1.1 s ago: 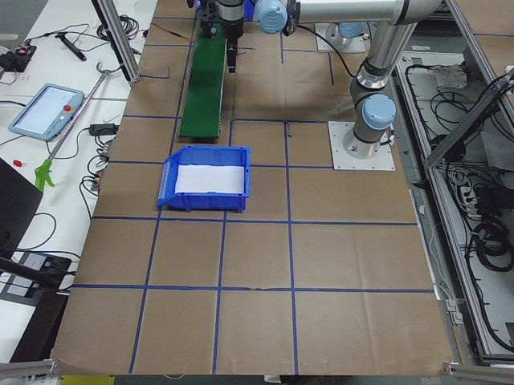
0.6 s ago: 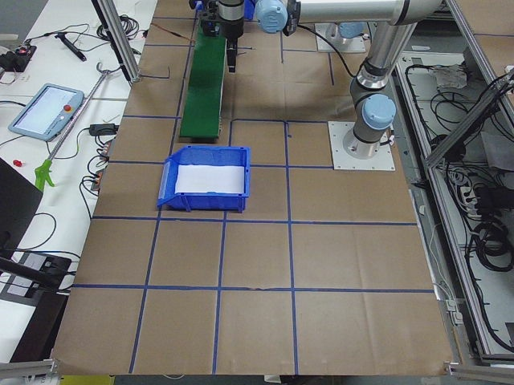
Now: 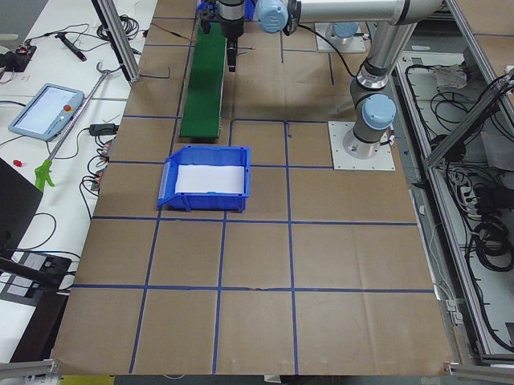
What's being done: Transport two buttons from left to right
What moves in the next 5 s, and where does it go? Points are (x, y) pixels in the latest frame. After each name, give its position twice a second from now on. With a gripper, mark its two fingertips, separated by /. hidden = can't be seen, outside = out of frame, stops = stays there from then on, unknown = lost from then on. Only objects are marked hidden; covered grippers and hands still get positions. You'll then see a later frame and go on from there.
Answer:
robot's right gripper: (213, 6)/(213, 1) outside outside outside (224, 3)/outside (224, 3)/outside outside outside outside outside outside

